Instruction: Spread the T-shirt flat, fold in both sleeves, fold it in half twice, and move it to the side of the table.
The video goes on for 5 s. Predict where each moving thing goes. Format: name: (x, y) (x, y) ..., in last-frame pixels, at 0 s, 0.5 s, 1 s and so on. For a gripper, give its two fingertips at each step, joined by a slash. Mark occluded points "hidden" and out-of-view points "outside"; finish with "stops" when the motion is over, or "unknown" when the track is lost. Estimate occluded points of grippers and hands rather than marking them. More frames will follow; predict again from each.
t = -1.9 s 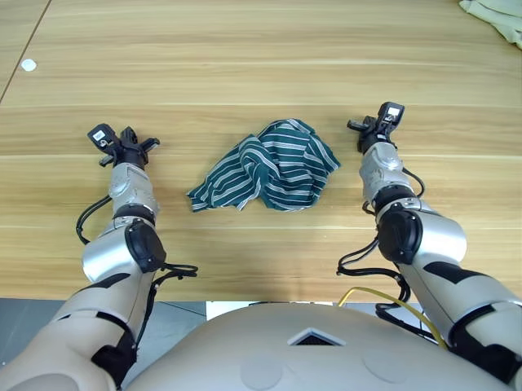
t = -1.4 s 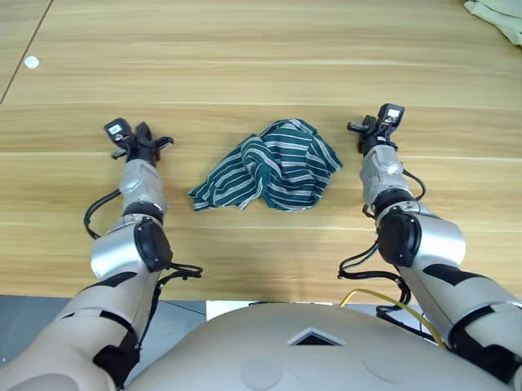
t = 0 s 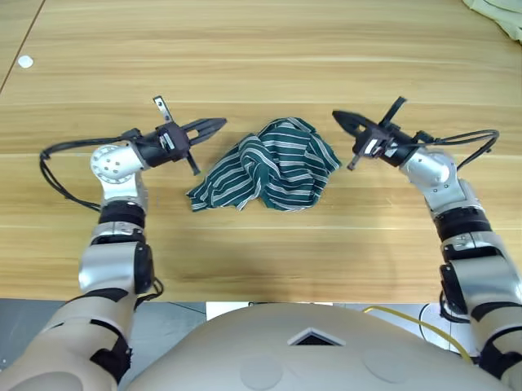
green striped T-shirt: (271, 169) (271, 168) (271, 167) (271, 166) (271, 165) (269, 163) (265, 163) stops
left gripper: (226, 119)/(227, 121) (220, 142)/(220, 145) (214, 166)/(214, 168) (207, 166)/(207, 169) (199, 162)/(199, 165) (190, 155)/(190, 159) (177, 150)/(177, 153) (171, 163)/(171, 173) (182, 173)/(183, 195) (189, 178)/(192, 199) (190, 165)/(192, 185)
right gripper: (334, 112)/(333, 114) (326, 129)/(325, 132) (319, 147)/(318, 150) (322, 154)/(321, 157) (327, 157)/(327, 161) (347, 155)/(347, 158) (356, 150)/(356, 153) (325, 170)/(324, 179) (311, 199)/(311, 218) (308, 184)/(307, 203) (305, 183)/(304, 203)

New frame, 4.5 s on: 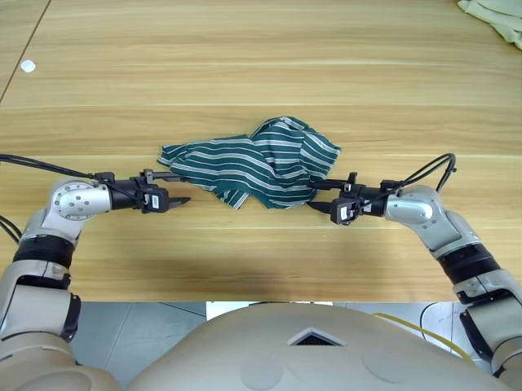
green striped T-shirt: (262, 162) (262, 162) (262, 163) (261, 163) (264, 150) (273, 149) (272, 156) (272, 157) (273, 128) (273, 91) (287, 170)
left gripper: (189, 178)/(192, 199) (190, 165)/(192, 185) (191, 166)/(192, 178) (193, 176)/(193, 181) (176, 141)/(176, 144) (184, 143)/(184, 150) (199, 161)/(201, 179) (209, 169)/(210, 183) (178, 105)/(179, 116) (137, 22)/(139, 33) (112, 133)/(112, 139)
right gripper: (308, 184)/(307, 203) (305, 183)/(304, 203) (303, 190)/(302, 200) (301, 190)/(300, 194) (347, 140)/(346, 144) (373, 109)/(373, 113) (360, 119)/(358, 123) (353, 125)/(352, 129) (382, 89)/(380, 95) (419, 44)/(415, 52) (476, 146)/(474, 154)

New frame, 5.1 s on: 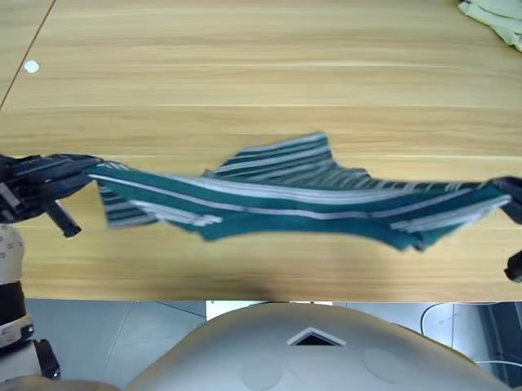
green striped T-shirt: (290, 194) (282, 161) (276, 130) (279, 148) (268, 187) (283, 208) (283, 42) (280, 85) (274, 141) (271, 151) (271, 151)
left gripper: (101, 160)/(101, 166) (201, 100)/(201, 104) (203, 146)/(203, 150) (208, 161)/(208, 165) (48, 143)/(50, 151) (165, 148)/(165, 152) outside (209, 184)/(210, 188) (201, 203)/(202, 209) (194, 202)/(197, 223) (165, 164)/(171, 198)
right gripper: (493, 181)/(491, 188) (366, 90)/(365, 94) (348, 147)/(346, 151) (358, 157)/(357, 162) outside (356, 125)/(356, 129) outside (363, 170)/(362, 175) (347, 194)/(343, 207) (342, 193)/(331, 229) (340, 180)/(327, 231)

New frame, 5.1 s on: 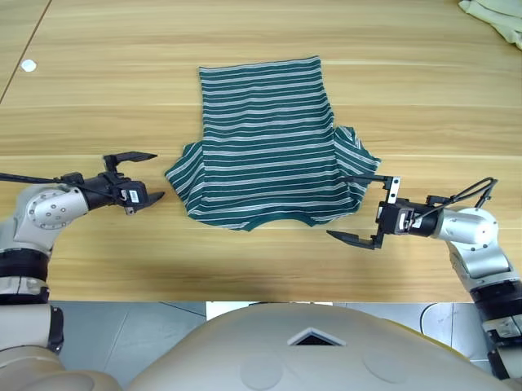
left gripper: (158, 156)/(165, 192) (178, 149)/(178, 191) (177, 157)/(177, 186) (176, 166)/(176, 181) (176, 170)/(176, 174) (179, 154)/(179, 157) (206, 156)/(206, 159) (214, 151)/(215, 154) (227, 157)/(229, 162) (229, 161)/(235, 177) (231, 141)/(242, 174)
right gripper: (339, 178)/(326, 231) (337, 178)/(319, 231) (334, 180)/(317, 233) (330, 182)/(316, 234) (328, 183)/(314, 235) (327, 183)/(314, 235) (325, 183)/(310, 235) (324, 184)/(309, 235) (325, 181)/(310, 231) (337, 159)/(315, 212) (406, 103)/(376, 148)

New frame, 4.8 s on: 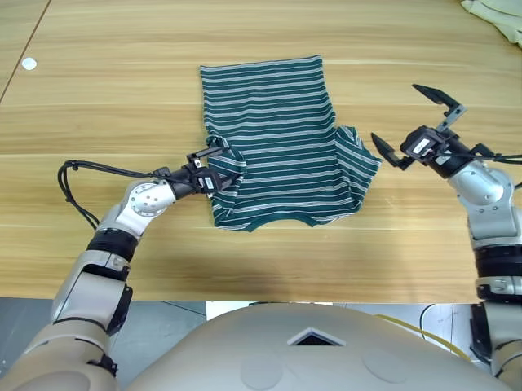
left gripper: (230, 148)/(241, 174) (232, 131)/(244, 173) stops
right gripper: (412, 85)/(371, 133) (396, 129)/(383, 171) (389, 127)/(378, 165) (377, 149)/(374, 166) (373, 157)/(373, 161) (359, 138)/(358, 143) (333, 144)/(332, 147) (318, 146)/(317, 150) (307, 147)/(306, 150) (306, 149)/(300, 159) (304, 104)/(285, 136)

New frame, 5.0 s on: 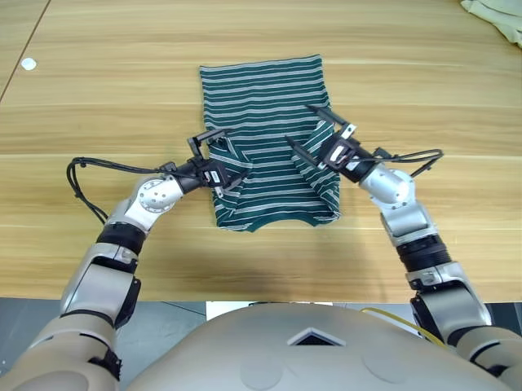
green striped T-shirt: (270, 143) (270, 143) (270, 143) (270, 143) (270, 143) (269, 144) (273, 166) (278, 192) (280, 204) (279, 192) (277, 181)
left gripper: (233, 129)/(249, 171) (216, 164)/(223, 209) (207, 193)/(207, 238) (227, 198)/(224, 233) (226, 207)/(223, 224) (225, 213)/(223, 219) (222, 234)/(222, 238) (220, 258)/(220, 262) (218, 255)/(218, 259) (218, 211)/(218, 216) (217, 166)/(218, 172)
right gripper: (304, 104)/(285, 136) (342, 149)/(330, 184) (365, 186)/(359, 224) (331, 191)/(329, 227) (327, 202)/(326, 221) (326, 209)/(325, 215) (332, 234)/(332, 238) (340, 264)/(340, 268) (344, 261)/(344, 265) (341, 208)/(340, 213) (338, 156)/(337, 160)

